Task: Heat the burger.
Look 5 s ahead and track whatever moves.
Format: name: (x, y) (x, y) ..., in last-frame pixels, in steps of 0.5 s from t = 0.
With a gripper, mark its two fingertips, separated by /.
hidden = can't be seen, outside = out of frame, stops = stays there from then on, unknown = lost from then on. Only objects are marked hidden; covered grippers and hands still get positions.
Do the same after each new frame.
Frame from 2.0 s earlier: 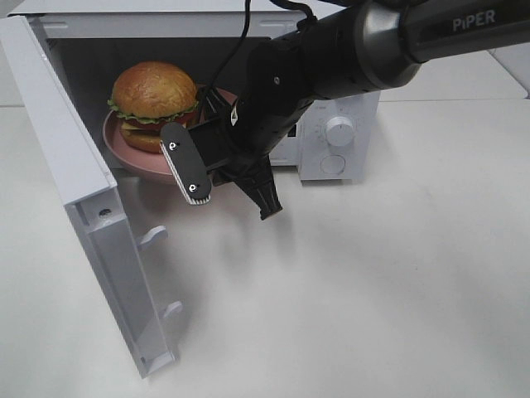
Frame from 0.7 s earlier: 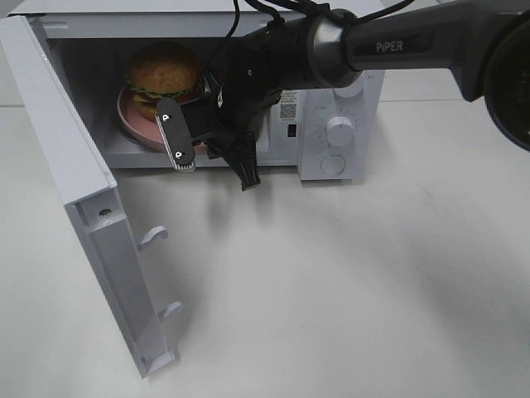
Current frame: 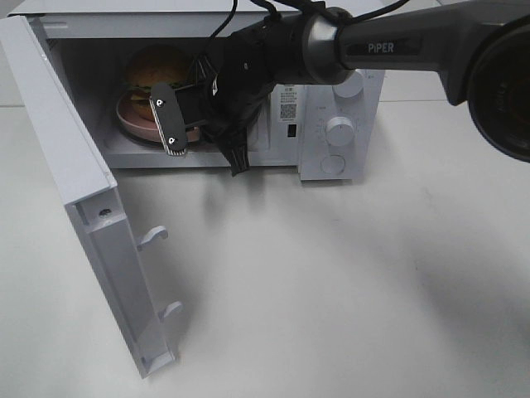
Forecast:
right gripper: (205, 115)/(209, 125) (203, 101)/(211, 140) (204, 94)/(214, 153) (222, 87)/(236, 167) (251, 92)/(263, 187) (289, 112)/(286, 215) (359, 146)/(323, 231) (446, 197)/(394, 259) (517, 224)/(460, 266) outside outside

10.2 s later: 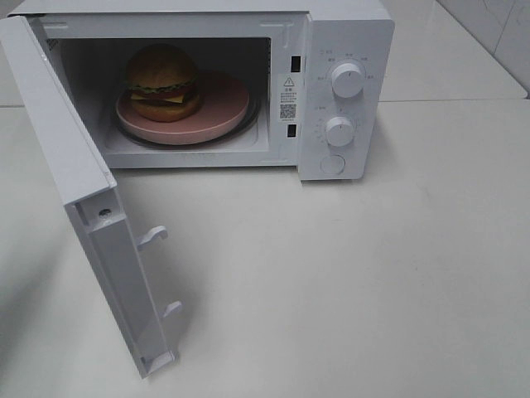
white microwave door: (83, 187) (115, 161) (147, 135) (166, 117) (166, 111) (166, 105) stops
left gripper: outside outside outside (159, 95)/(150, 92) (202, 92)/(192, 89) (244, 88)/(235, 86) (274, 112)/(241, 103) (265, 197)/(152, 159) (187, 249)/(93, 214) (83, 227)/(30, 201) outside

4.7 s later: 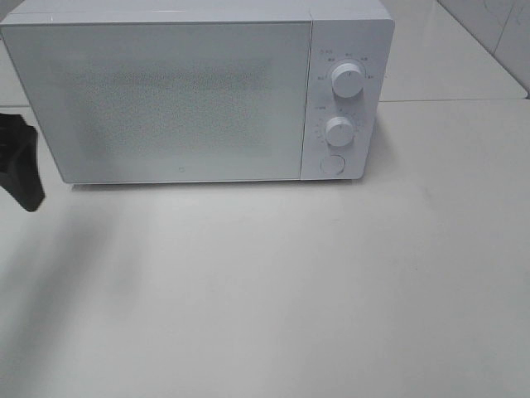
right gripper: outside outside outside outside outside outside outside outside outside (499, 75)/(528, 73) (459, 104)/(522, 101)

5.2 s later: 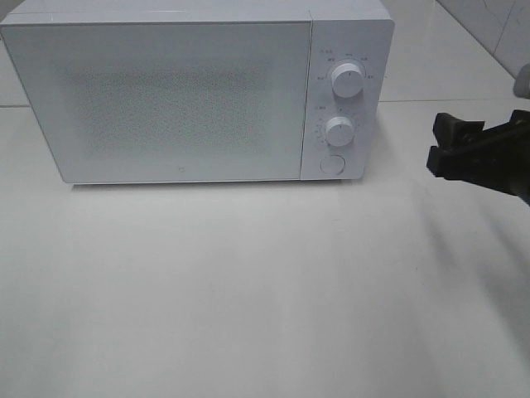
right gripper: (439, 119)/(518, 115) (397, 134)/(475, 133) (362, 133)/(436, 131) (334, 130)/(402, 129) (317, 128)/(382, 127) (308, 129)/(371, 128) (310, 128)/(371, 127) (308, 131)/(369, 130) (319, 130)/(359, 130) (324, 129)/(355, 129) (326, 127)/(353, 133)

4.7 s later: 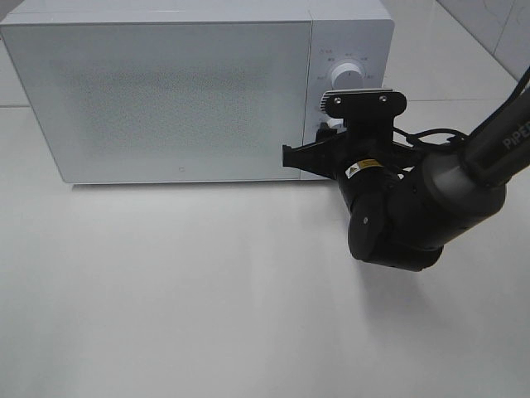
right gripper: (325, 129)/(354, 129) (327, 125)/(352, 136) (334, 118)/(345, 144) (337, 117)/(342, 145) (341, 117)/(338, 145) (342, 117)/(336, 145) (340, 115)/(334, 147) (333, 109)/(325, 163) (326, 124)/(321, 177) (320, 139)/(318, 191) (324, 158)/(315, 205)

